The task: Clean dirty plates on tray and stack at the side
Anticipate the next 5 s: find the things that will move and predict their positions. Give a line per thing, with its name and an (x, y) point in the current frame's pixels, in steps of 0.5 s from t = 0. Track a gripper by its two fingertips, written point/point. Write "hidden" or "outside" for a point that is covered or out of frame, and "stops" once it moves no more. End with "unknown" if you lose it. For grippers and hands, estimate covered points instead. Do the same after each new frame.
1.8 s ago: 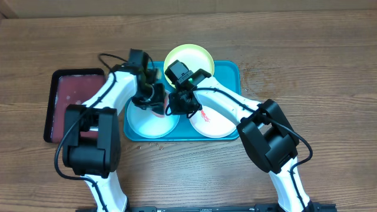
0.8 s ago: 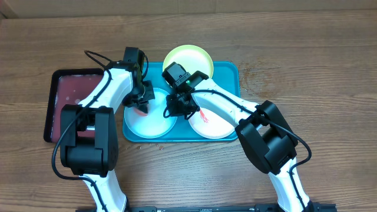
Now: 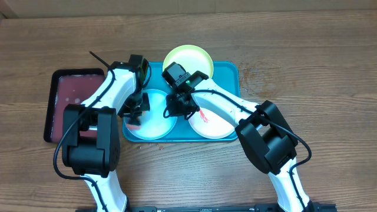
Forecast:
light blue plate: (151, 114) (151, 114) (151, 114) (151, 114) (151, 114) (152, 114) (151, 114) (151, 114) (156, 105) (161, 96) (164, 89)
red and green sponge: (134, 122) (147, 110) (135, 123) (150, 112) (145, 118) (157, 118) (146, 125) (123, 99) (101, 110) (79, 122) (80, 123)
robot's left gripper: (131, 115)/(132, 115) (149, 105)/(150, 105) (134, 118)/(134, 118) (152, 106)/(153, 106) (150, 125)/(150, 125) (159, 113)/(159, 113) (146, 121)/(146, 121) (121, 91)/(121, 90) (103, 101)/(103, 101) (74, 114)/(74, 114) (75, 116)/(75, 116)
robot's right gripper: (177, 113)/(177, 113) (177, 113)/(177, 113) (177, 113)/(177, 113) (177, 113)/(177, 113) (177, 113)/(177, 113) (178, 113)/(178, 113) (177, 113)/(177, 113) (177, 113)/(177, 113) (177, 109)/(177, 109) (186, 89)/(186, 89) (180, 81)/(180, 81)

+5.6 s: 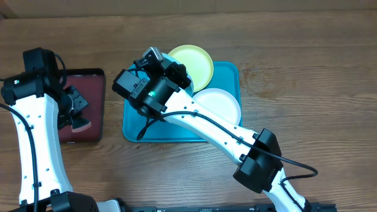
light blue plate: (168, 80) (170, 75) (154, 82) (155, 88) (158, 88) (182, 81) (237, 62) (276, 61) (280, 73) stops
robot's right gripper: (186, 68)/(186, 68) (187, 64)/(187, 64) (175, 76)/(175, 76) (179, 77)/(179, 77) (188, 67)/(188, 67) (186, 72)/(186, 72) (265, 46)/(265, 46) (299, 75)/(299, 75) (302, 87)/(302, 87) (303, 77)/(312, 83) (247, 34)/(265, 38)

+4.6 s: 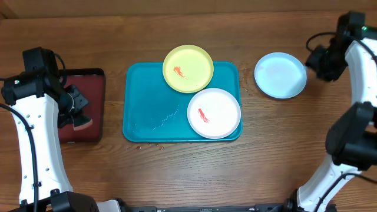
yellow plate: (188, 69) (188, 69) (188, 69) (188, 69) (188, 69) (187, 69) (174, 80) (161, 93) (157, 98) stops
red and green sponge: (82, 122) (82, 122) (82, 121) (82, 121) (82, 121) (83, 121) (83, 120) (83, 120) (84, 120) (86, 119) (87, 114)
robot's left gripper: (76, 114)/(77, 113) (76, 113)/(77, 113) (77, 113)/(77, 113) (77, 113)/(77, 113) (76, 112)/(77, 112) (77, 112)/(78, 112) (77, 112)/(78, 112) (78, 112)/(78, 112) (78, 112)/(78, 112) (82, 112)/(82, 112) (81, 105)/(81, 104)
robot's right gripper: (304, 64)/(316, 72) (234, 35)/(252, 36) (203, 59)/(221, 52) (202, 56)/(212, 51) (204, 59)/(214, 54) (207, 59)/(212, 57) (199, 66)/(199, 66) (174, 87)/(180, 84) (174, 80)/(180, 76) (180, 87)/(180, 87) (180, 94)/(186, 94)

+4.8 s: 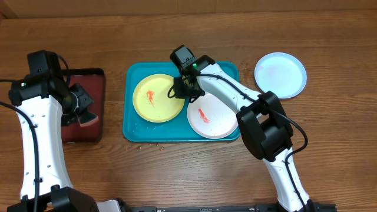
red and green sponge: (88, 118) (85, 108) (85, 110) (86, 113) (87, 115) (85, 115) (84, 117) (81, 117) (78, 117) (78, 120) (74, 106)
robot's left gripper: (83, 110)/(83, 110) (79, 99)/(79, 99) (75, 98)/(75, 98) (78, 107)/(78, 107) (81, 111)/(83, 109) (78, 111)/(80, 110) (78, 113)/(78, 113) (76, 113)/(76, 113) (72, 110)/(72, 110) (75, 119)/(75, 119) (66, 100)/(66, 100)

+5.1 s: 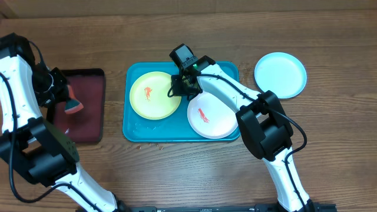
yellow plate: (156, 96) (156, 96) (155, 96) (155, 97) (154, 98) (153, 98) (151, 99) (152, 101) (152, 102) (151, 104) (150, 106)
red and green sponge: (72, 102) (72, 99) (95, 91) (134, 83) (155, 97) (151, 101) (144, 101) (152, 100) (158, 100) (154, 104) (150, 108)
robot's left gripper: (68, 99)/(68, 98) (70, 103)/(70, 103) (82, 79)/(83, 79) (137, 80)/(137, 80) (157, 97)/(157, 96) (149, 98)/(150, 98) (134, 95)/(134, 95) (160, 84)/(160, 84) (152, 99)/(152, 99) (144, 101)/(144, 101) (157, 107)/(158, 107)

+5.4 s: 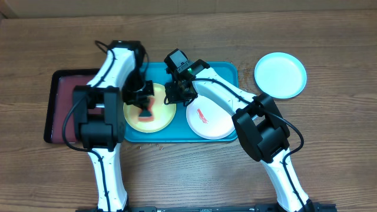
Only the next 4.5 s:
yellow plate: (150, 108) (149, 102) stops
red and green sponge: (147, 111) (138, 98) (156, 104) (132, 105) (147, 103) (145, 105) (126, 80) (107, 84) (89, 98) (80, 110)
robot's left gripper: (143, 108)/(143, 108) (138, 95)/(138, 95) (154, 102)/(154, 102) (129, 99)/(129, 99) (149, 98)/(149, 98) (147, 104)/(147, 104) (124, 76)/(124, 76) (125, 86)/(125, 86) (79, 86)/(79, 86) (74, 103)/(75, 103)

